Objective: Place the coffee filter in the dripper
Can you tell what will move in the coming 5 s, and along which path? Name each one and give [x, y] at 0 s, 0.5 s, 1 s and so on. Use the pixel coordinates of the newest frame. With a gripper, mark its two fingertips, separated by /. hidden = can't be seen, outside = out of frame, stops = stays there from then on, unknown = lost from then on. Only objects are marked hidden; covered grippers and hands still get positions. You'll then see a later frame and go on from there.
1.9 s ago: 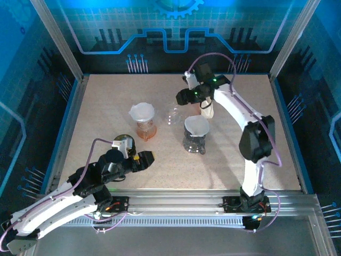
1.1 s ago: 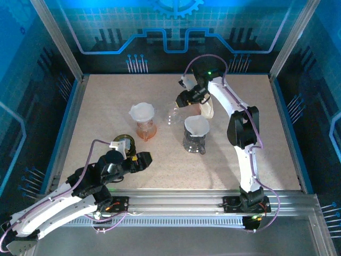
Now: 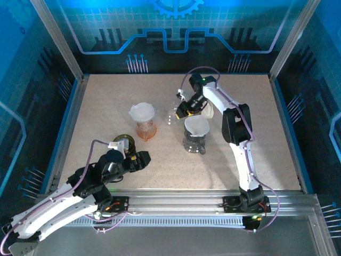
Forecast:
clear glass coffee server: [174, 114] [175, 111] [174, 106] [174, 97] [174, 99] [174, 125] [173, 142] [173, 156] [172, 165] stops
robot's left gripper: [135, 158]/[149, 154] [135, 159]/[149, 155] [135, 159]/[149, 155] [135, 159]/[149, 155] [134, 159]/[149, 155] [132, 160]/[147, 156] [131, 161]/[146, 157] [130, 161]/[145, 157] [130, 161]/[145, 157] [125, 160]/[141, 155] [118, 159]/[133, 155]
robot's right gripper: [178, 118]/[184, 117] [178, 117]/[180, 117] [178, 116]/[179, 115] [177, 105]/[178, 104] [178, 96]/[179, 95] [180, 134]/[181, 132] [180, 168]/[182, 166] [177, 175]/[179, 173] [175, 178]/[182, 173] [179, 174]/[187, 167] [181, 172]/[190, 164]

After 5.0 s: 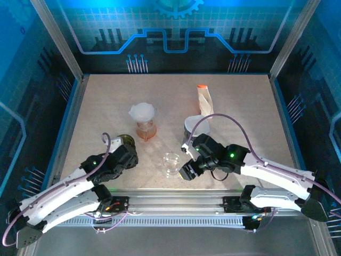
olive green dripper: [124, 146] [124, 145] [123, 144] [123, 143] [128, 141] [152, 146] [168, 153] [172, 155] stops
robot's left gripper: [118, 159]/[133, 155] [119, 160]/[129, 157] [123, 157]/[128, 155] [123, 155]/[126, 154] [125, 152]/[127, 151] [145, 158]/[148, 158] [159, 163]/[161, 165] [162, 164]/[164, 166] [161, 165]/[164, 167] [163, 165]/[165, 167] [161, 164]/[168, 169]
robot's right gripper: [181, 172]/[190, 164] [182, 172]/[191, 163] [183, 172]/[191, 163] [183, 172]/[191, 163] [185, 170]/[193, 161] [192, 162]/[202, 155] [198, 159]/[208, 153] stops

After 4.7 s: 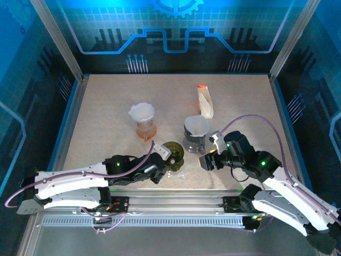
orange and beige filter pack: [205, 101] [205, 101] [205, 101] [205, 101] [205, 101] [205, 101] [206, 101] [208, 100] [213, 99] stops
robot's left gripper: [162, 165]/[165, 167] [159, 161]/[171, 170] [150, 148]/[167, 158] [142, 145]/[160, 152] [139, 146]/[157, 152] [137, 146]/[156, 152] [136, 146]/[155, 151] [138, 147]/[156, 151] stops
robot's right gripper: [200, 159]/[210, 153] [200, 159]/[211, 153] [199, 157]/[211, 151] [213, 112]/[222, 111] [209, 99]/[217, 100] [206, 93]/[213, 94] [210, 95]/[211, 95] [214, 93]/[214, 93] [217, 93]/[218, 92] [216, 96]/[224, 95] [212, 97]/[219, 98]

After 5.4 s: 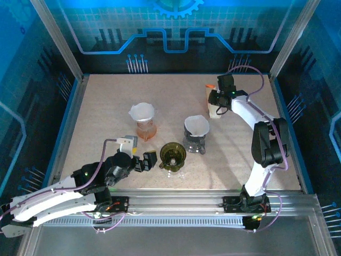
white paper coffee filter: hidden hidden hidden hidden [196, 123] [189, 136] [182, 148] [177, 149] [175, 151] [172, 152] [171, 153]
robot's left gripper: [137, 148]/[155, 152] [137, 149]/[155, 152] [137, 149]/[155, 152] [137, 149]/[155, 152] [136, 149]/[154, 153] [133, 150]/[151, 153] [132, 150]/[150, 154] [131, 150]/[149, 153] [132, 151]/[150, 154] [133, 151]/[150, 154] [150, 147]/[161, 148]
robot's right gripper: [212, 99]/[217, 100] [211, 103]/[215, 104] [213, 102]/[213, 102] [218, 99]/[219, 99] [214, 112]/[214, 112] [194, 144]/[194, 144] [184, 149]/[184, 149] [174, 151]/[174, 151] [170, 159]/[172, 156] [173, 158]/[182, 148] [181, 148]/[187, 143]

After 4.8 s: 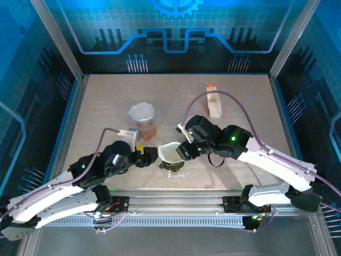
robot's left gripper: [144, 147]/[157, 149] [156, 149]/[162, 150] [159, 153]/[161, 153] [158, 154]/[162, 154] [157, 153]/[162, 153] [153, 149]/[160, 148] [157, 151]/[164, 151] stops
robot's right gripper: [180, 150]/[189, 142] [182, 149]/[185, 147] [182, 150]/[184, 149] [179, 149]/[189, 142] [177, 154]/[182, 150] [177, 156]/[179, 154] [176, 158]/[178, 156] [174, 151]/[184, 141] [173, 151]/[186, 142] [173, 153]/[185, 145] [174, 157]/[185, 149]

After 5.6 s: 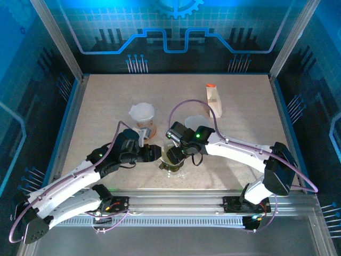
robot's right gripper: [173, 157]/[185, 149] [175, 150]/[187, 142] [183, 152]/[194, 146] [182, 152]/[193, 145] [182, 152]/[193, 145] [182, 152]/[194, 145] [182, 152]/[194, 145] [180, 153]/[193, 146] [177, 157]/[189, 149] [176, 151]/[189, 142] [172, 154]/[184, 145]

